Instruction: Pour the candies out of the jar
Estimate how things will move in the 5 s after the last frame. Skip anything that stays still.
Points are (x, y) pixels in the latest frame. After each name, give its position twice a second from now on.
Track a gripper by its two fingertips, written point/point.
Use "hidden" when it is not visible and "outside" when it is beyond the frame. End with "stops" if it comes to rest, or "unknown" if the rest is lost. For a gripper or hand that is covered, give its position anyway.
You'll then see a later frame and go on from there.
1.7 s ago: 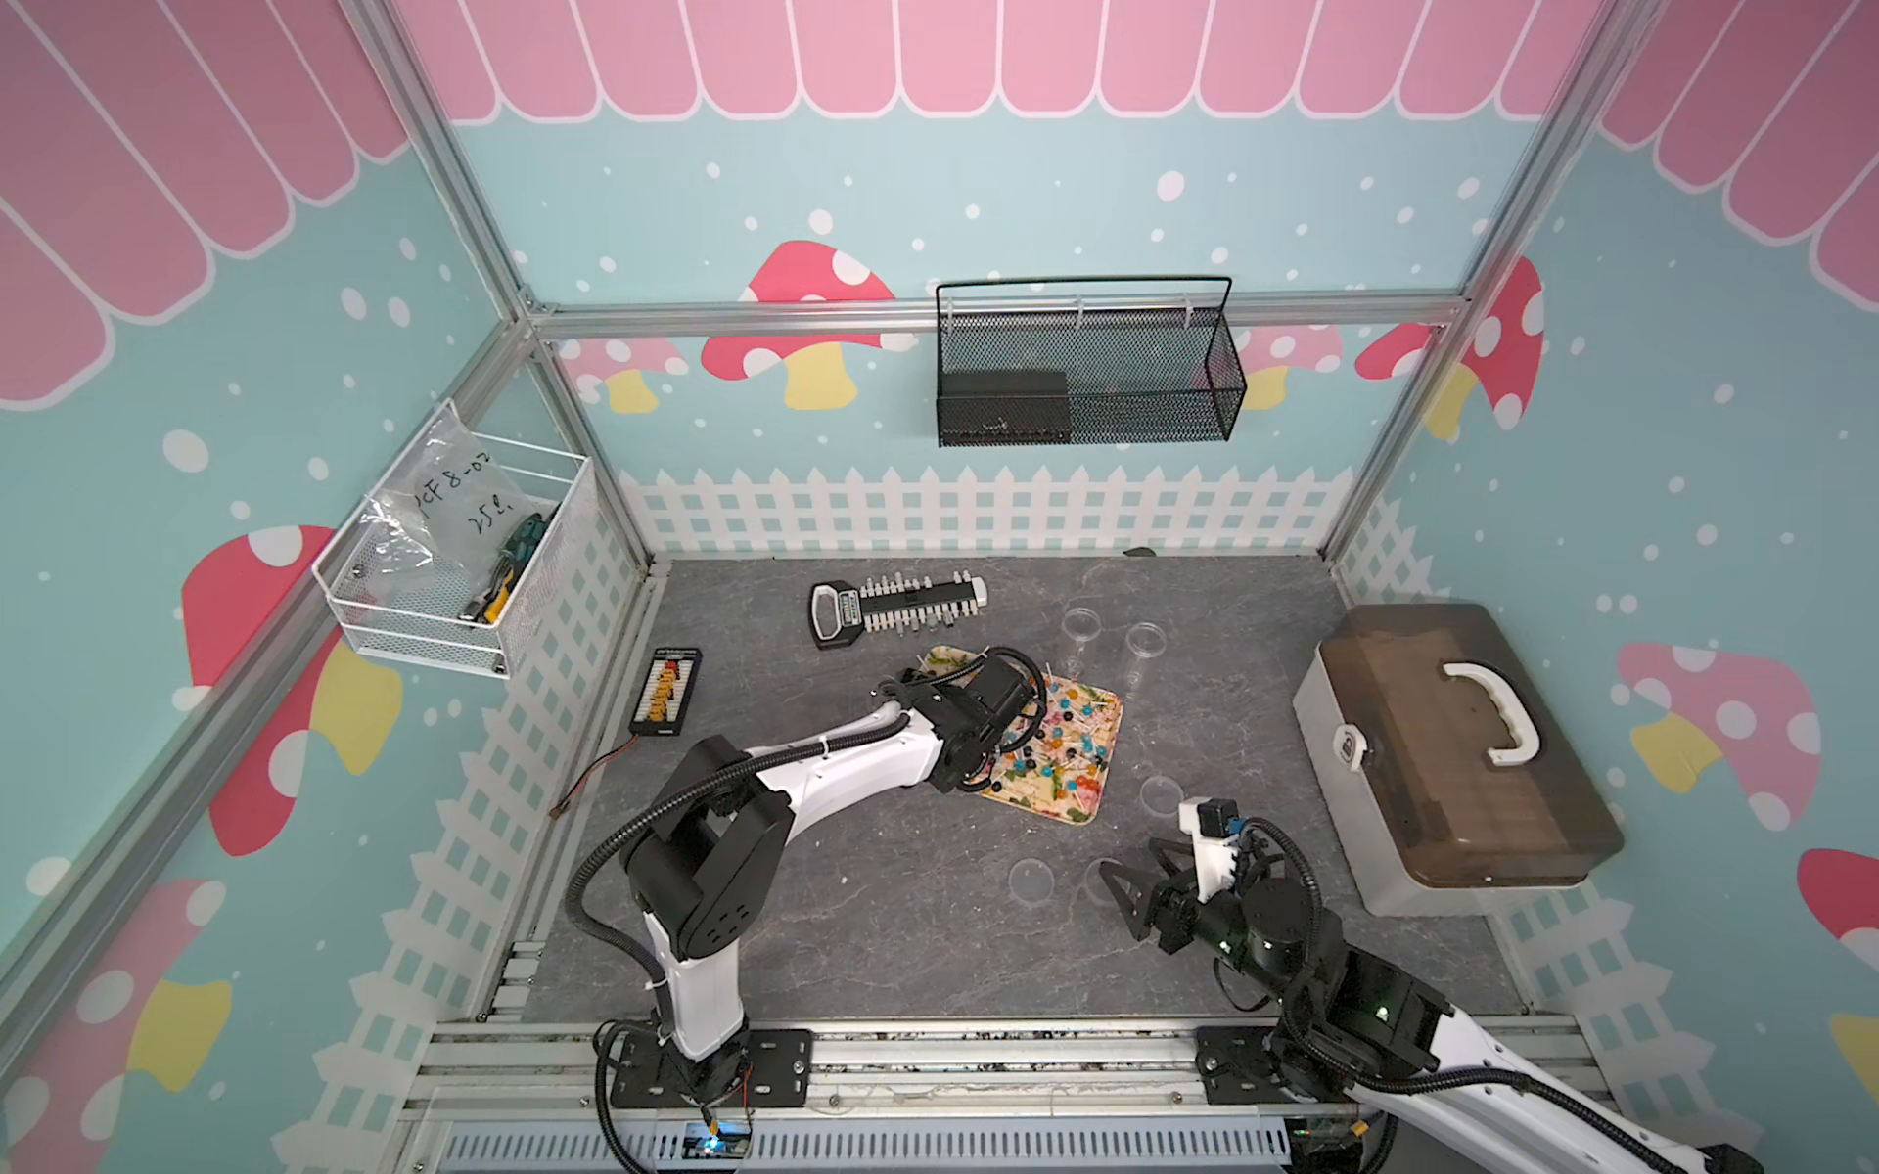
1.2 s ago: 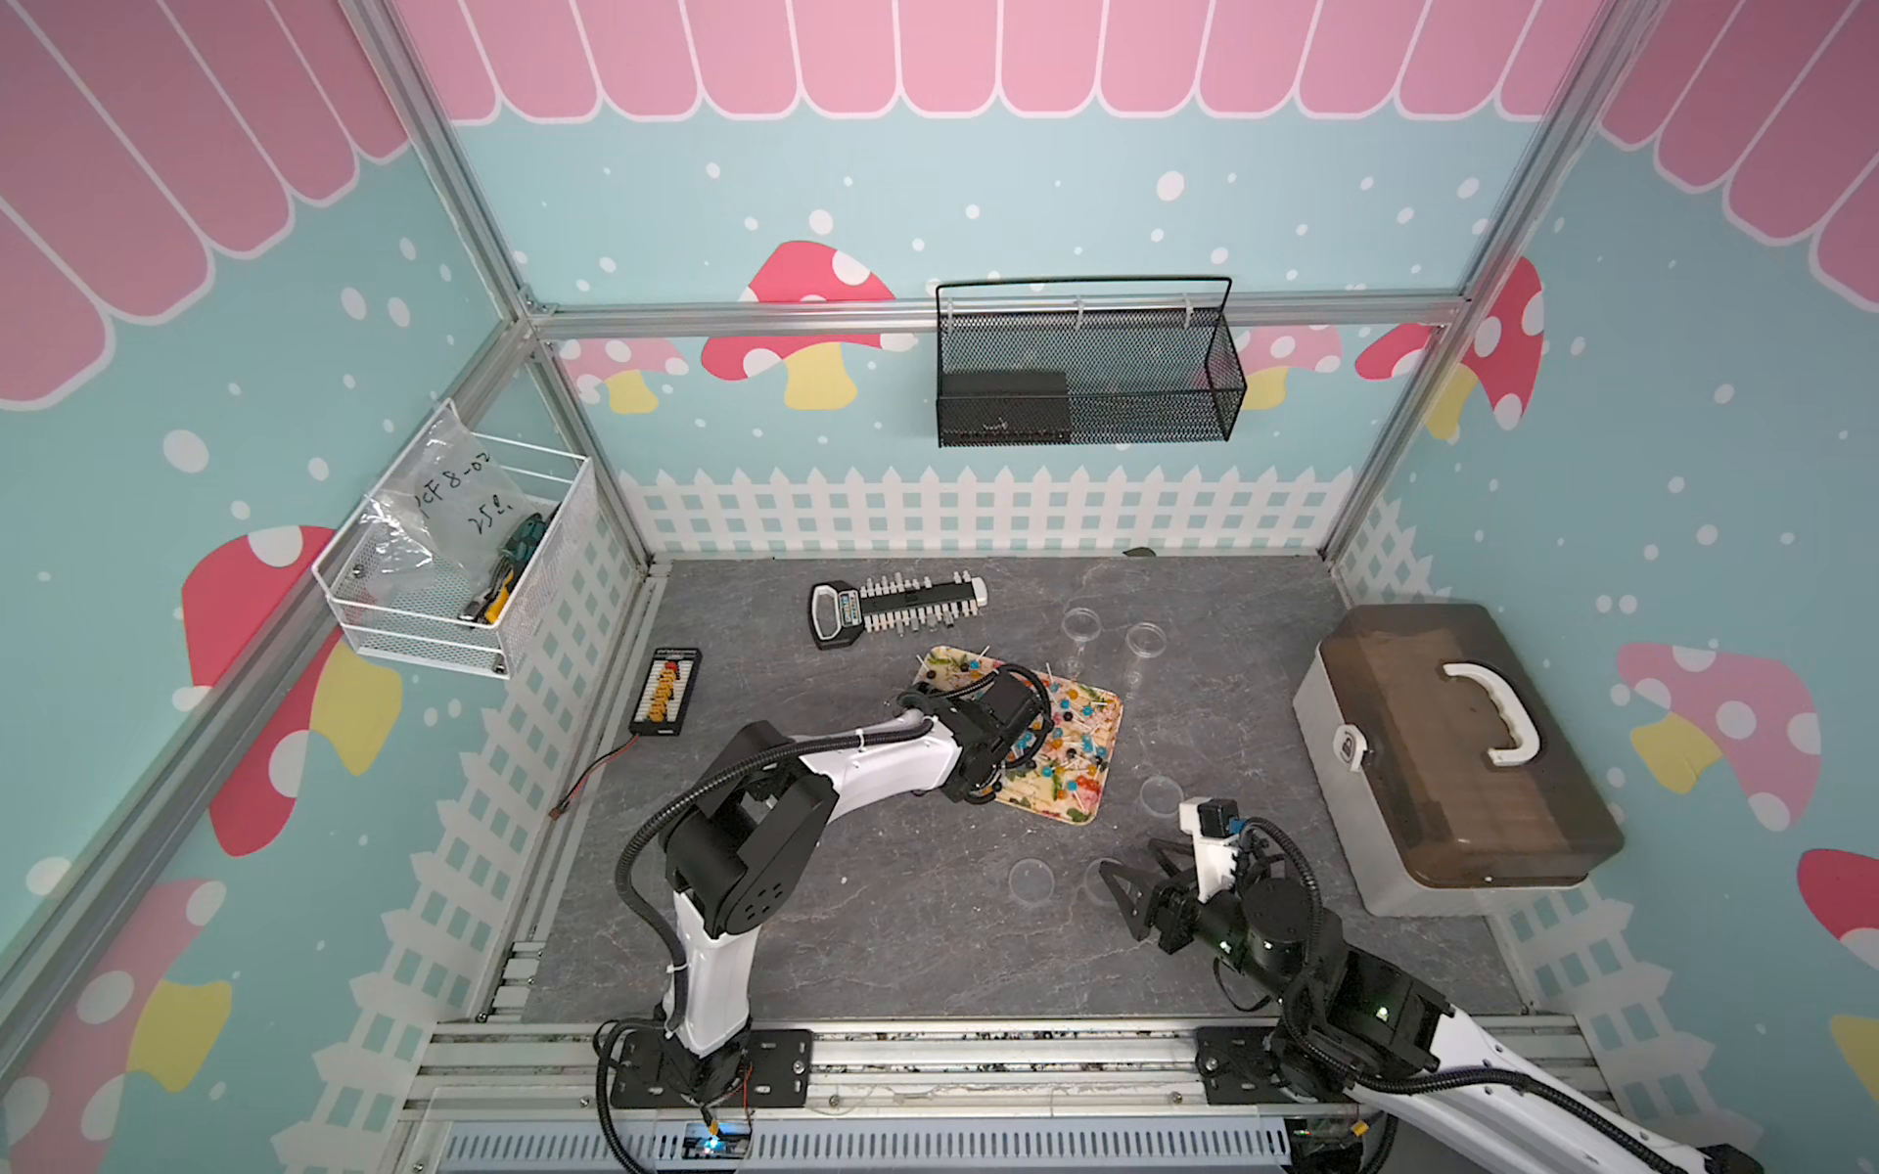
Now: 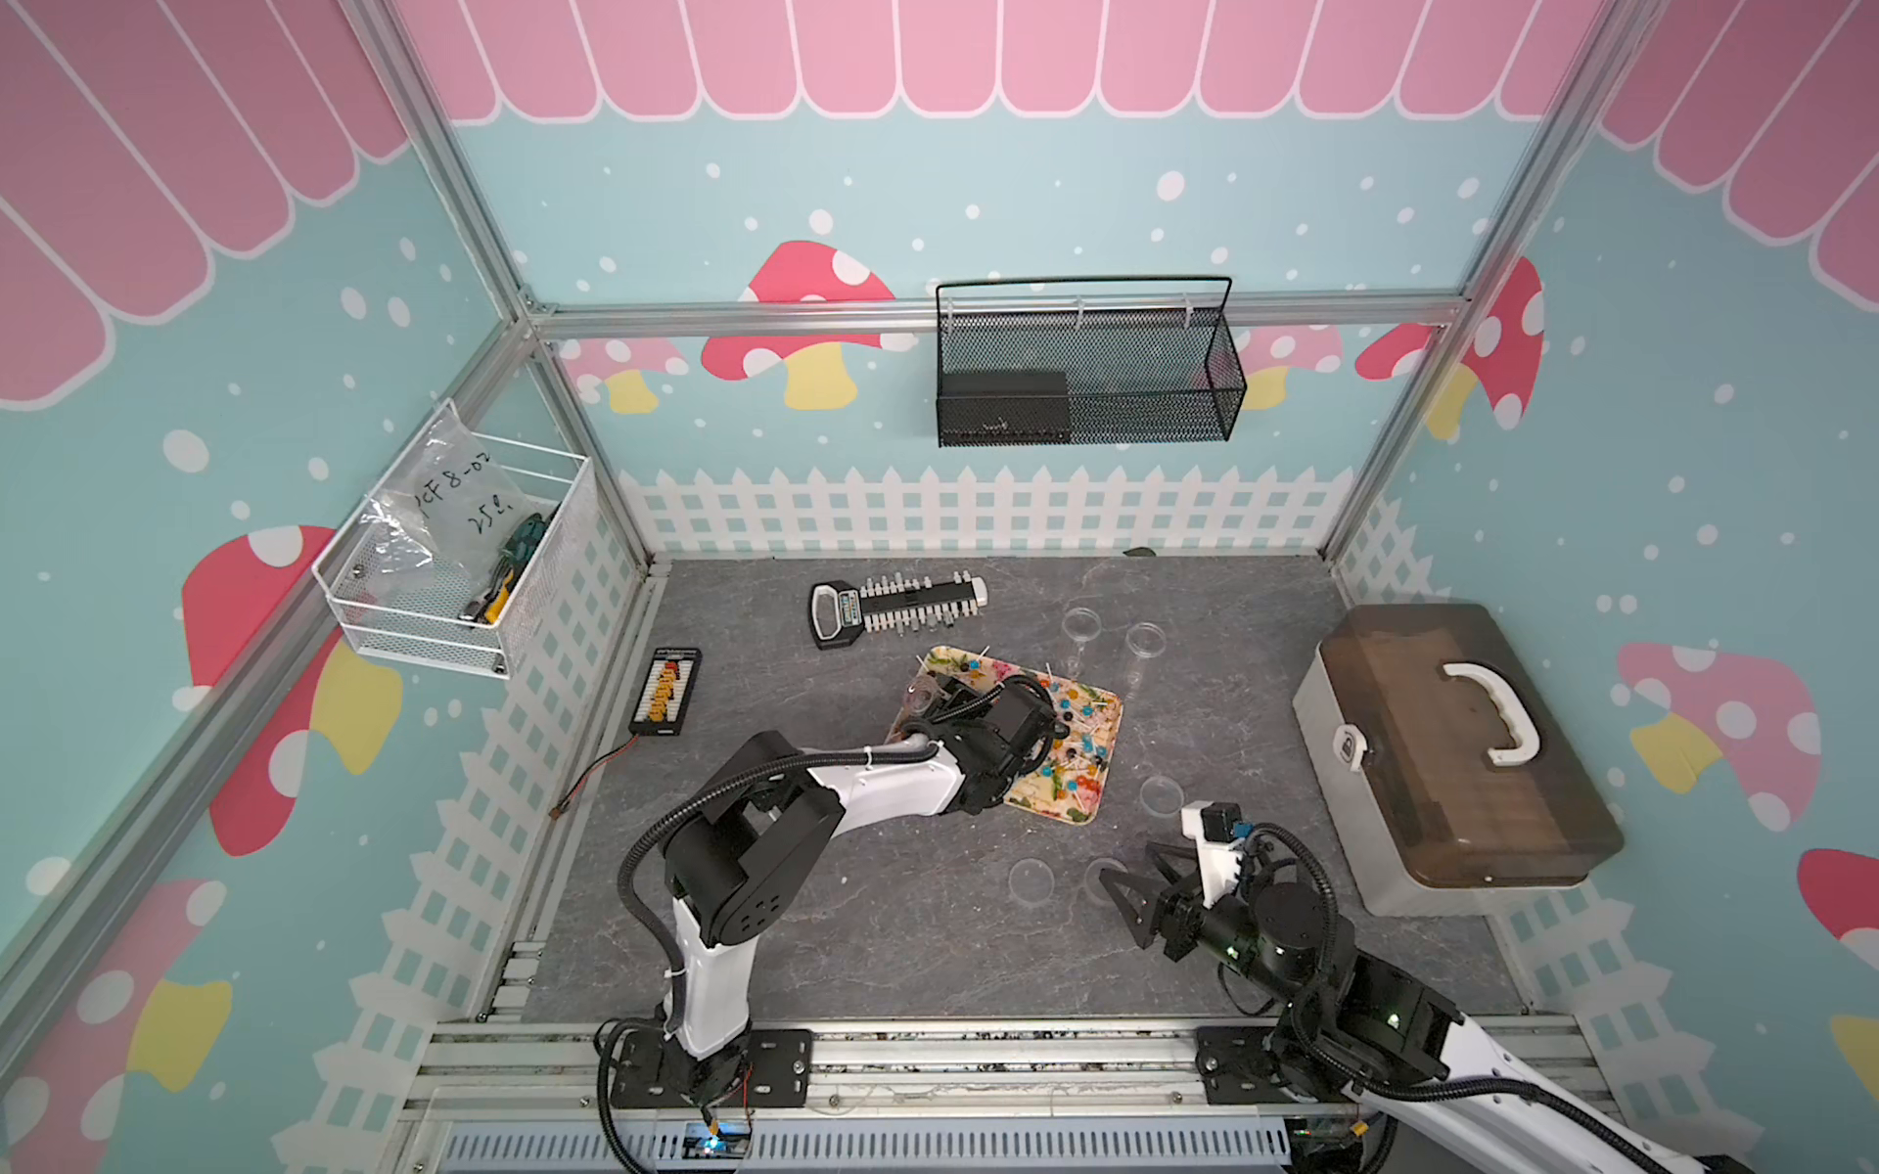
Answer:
clear plastic jar: (936, 713) (941, 711) (943, 710) (944, 708) (948, 706) (956, 700) (953, 697) (945, 691) (945, 690) (990, 706) (983, 707)
robot's left gripper: (942, 677)/(918, 708) (950, 673)/(924, 704) (956, 667)/(930, 697) (950, 673)/(923, 703) (953, 666)/(929, 697) (954, 661)/(932, 696) (938, 667)/(919, 705) (944, 659)/(918, 692) (951, 655)/(925, 688) (941, 634)/(940, 679) (933, 707)/(957, 759)
robot's right gripper: (1102, 875)/(1141, 853) (1089, 872)/(1130, 846) (1092, 870)/(1132, 844) (1092, 870)/(1131, 845) (1088, 871)/(1128, 847) (1086, 870)/(1126, 847) (1085, 870)/(1124, 847) (1082, 871)/(1121, 848) (1082, 871)/(1121, 847) (1090, 843)/(1132, 813) (1056, 696)/(1100, 656)

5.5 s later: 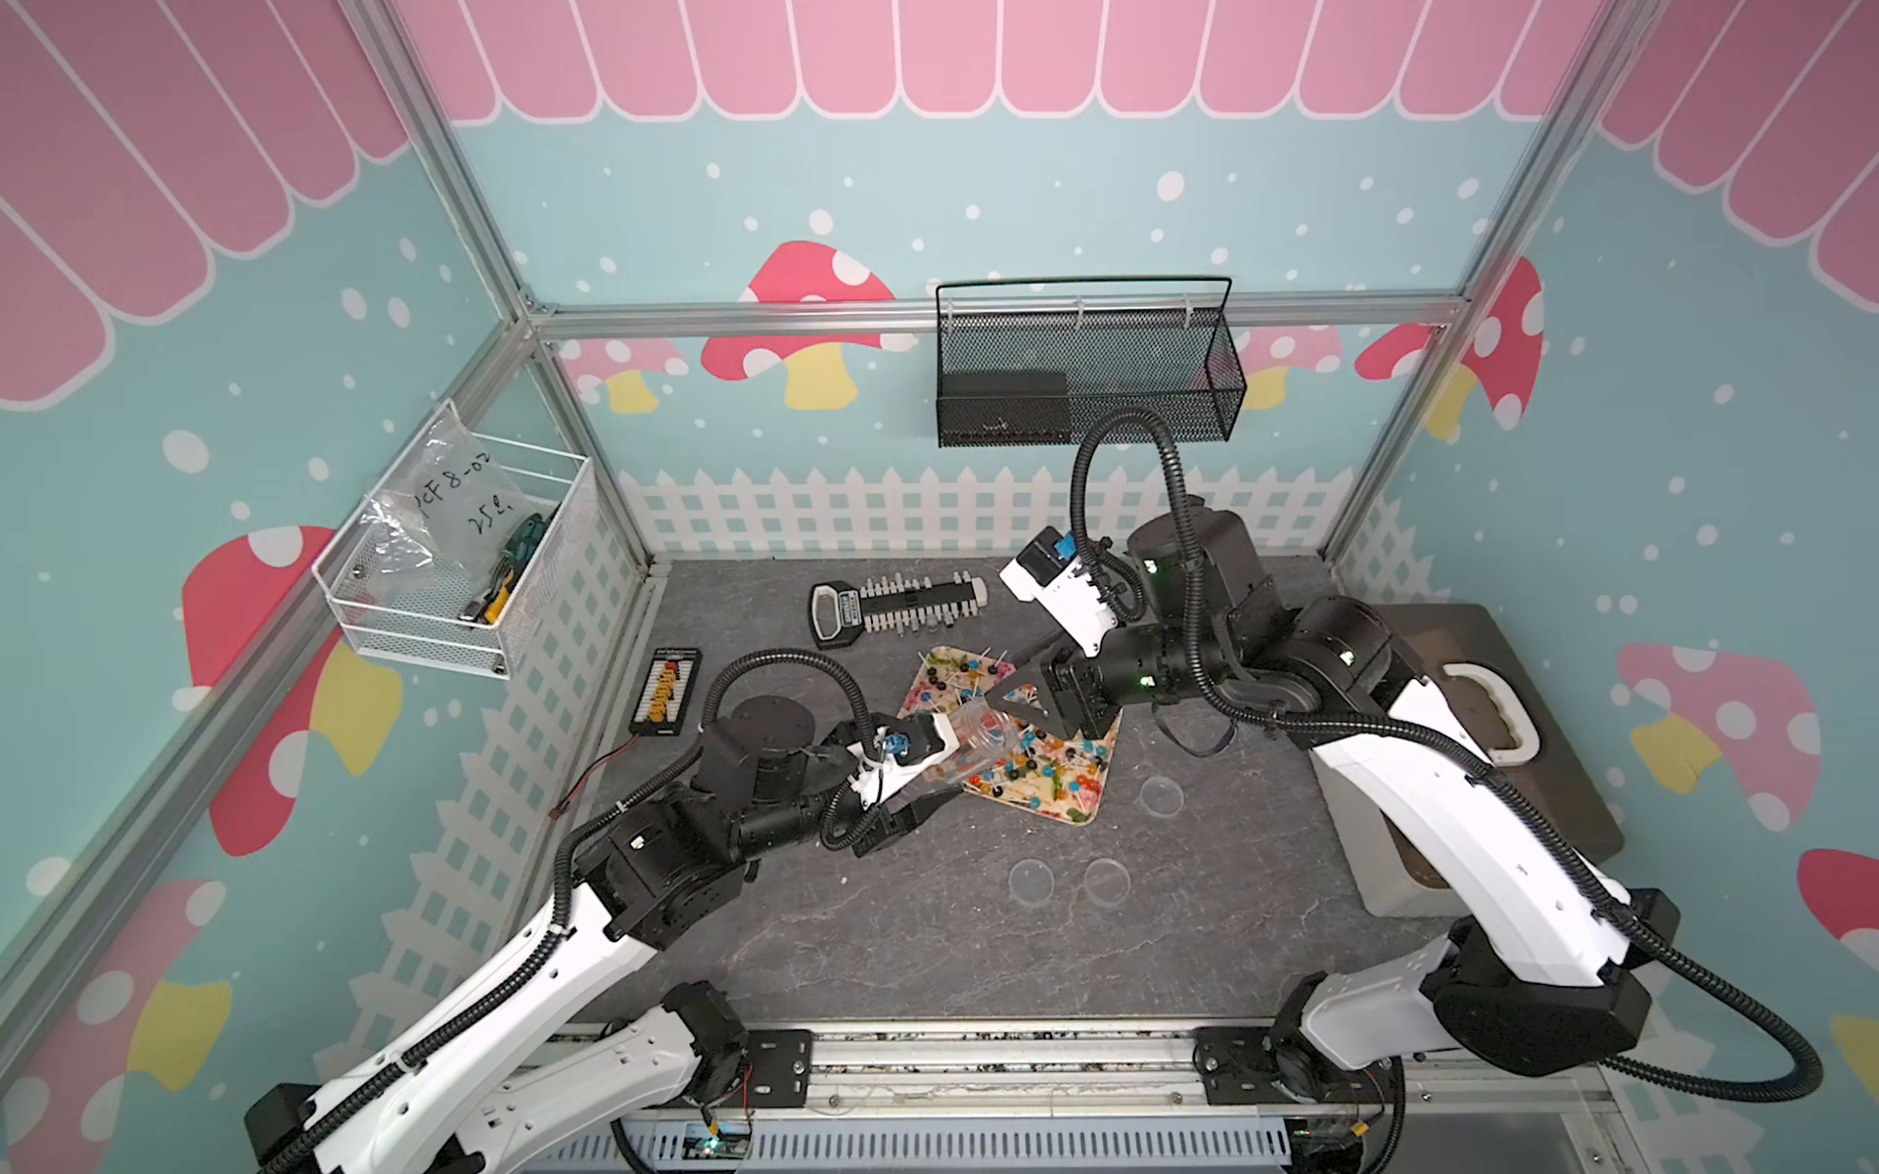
clear plastic jar: (972, 737) (972, 740) (973, 720) (983, 671) (995, 625) (1016, 619) stops
robot's left gripper: (934, 733)/(958, 789) (943, 728)/(969, 782) (900, 704)/(957, 782) (791, 732)/(872, 779) (815, 750)/(891, 792) (835, 757)/(907, 800) (838, 758)/(909, 799) (837, 758)/(909, 800) (834, 759)/(906, 797) (726, 740)/(813, 734) (696, 747)/(775, 731)
robot's right gripper: (990, 698)/(1014, 668) (996, 711)/(1004, 701) (974, 704)/(975, 702) (934, 685)/(936, 683) (1012, 594)/(1014, 593) (1035, 599)/(1037, 598) (1029, 609)/(1030, 608) (1024, 610)/(1037, 603) (1026, 590)/(1047, 579) (1085, 576)/(1137, 555) (1186, 746)/(1262, 732)

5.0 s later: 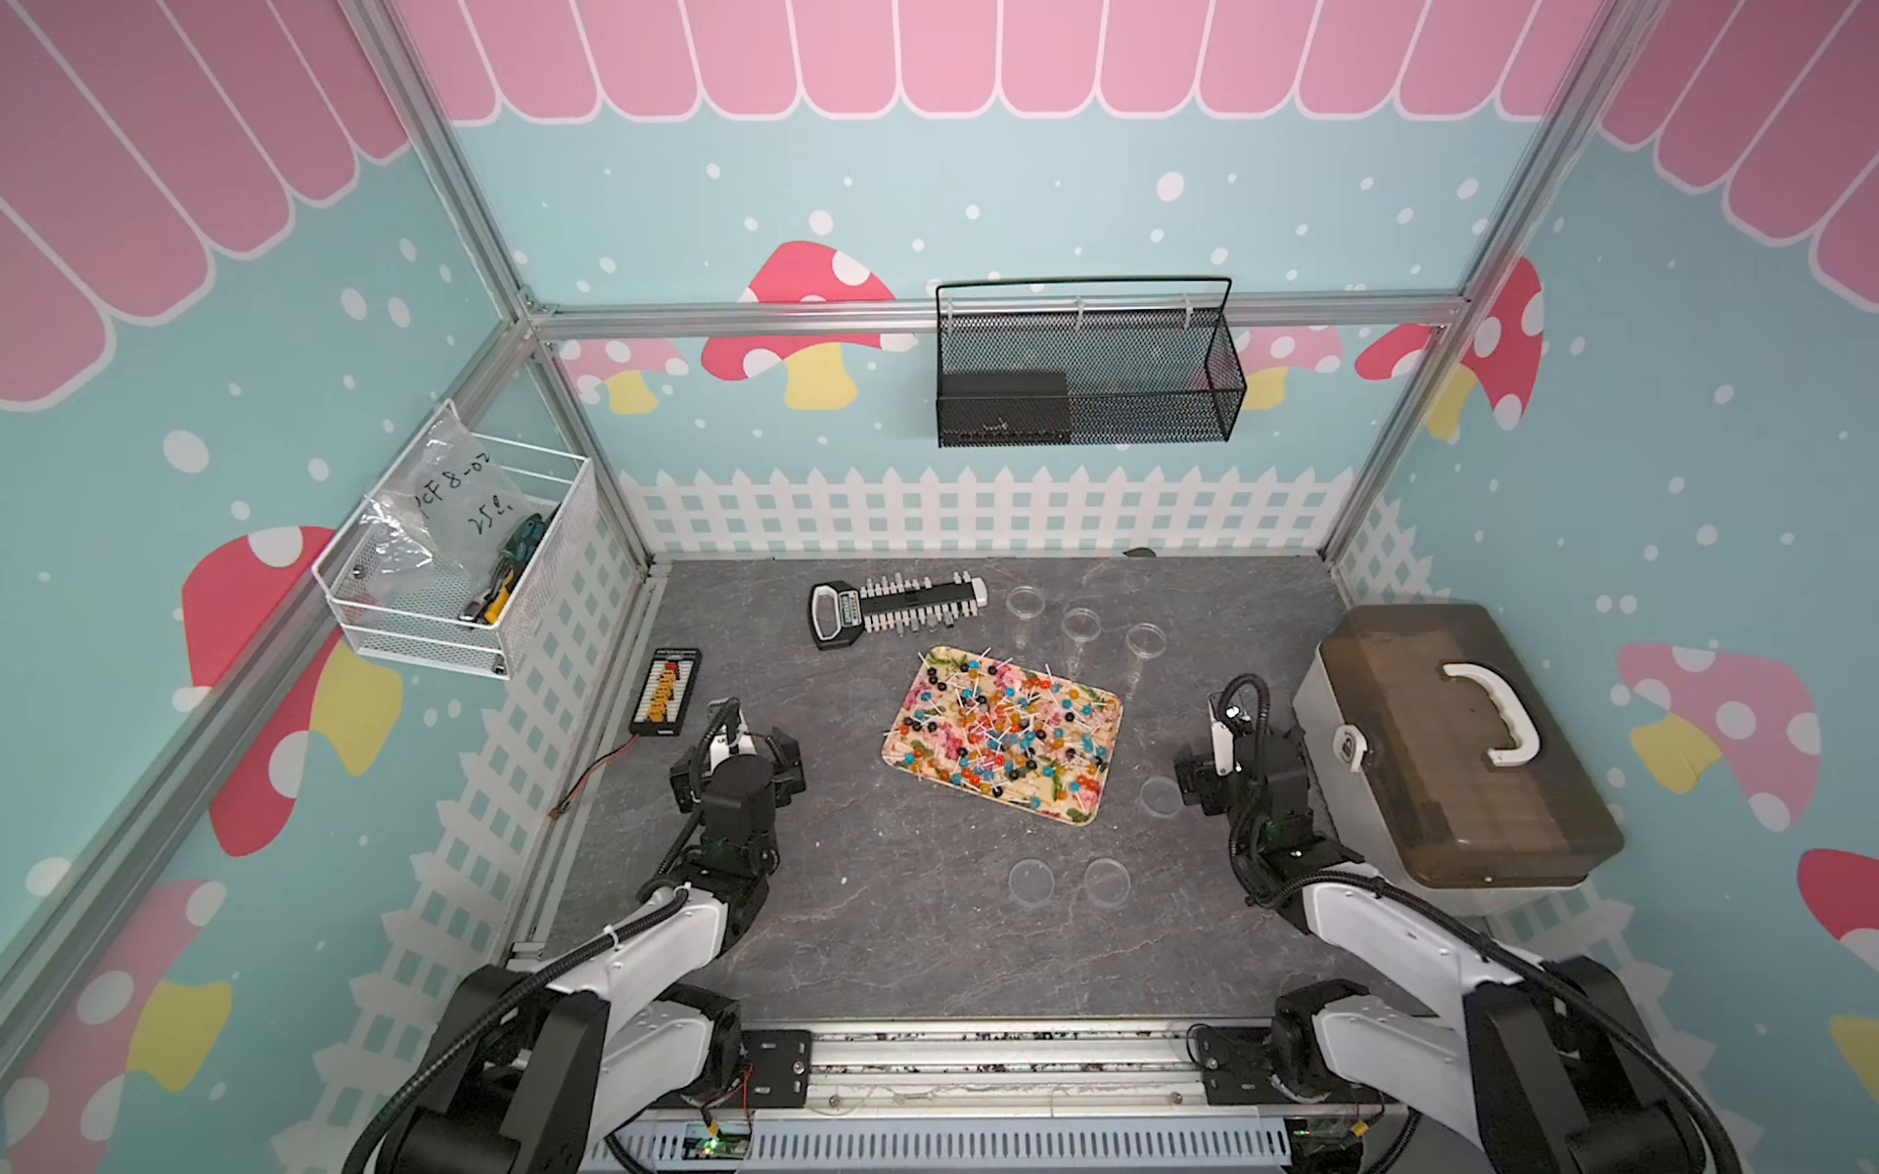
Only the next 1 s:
robot's left gripper: (696, 747)/(775, 731) (702, 714)/(775, 699) (705, 706)/(778, 691)
robot's right gripper: (1186, 746)/(1262, 732) (1226, 721)/(1301, 725) (1218, 710)/(1292, 713)

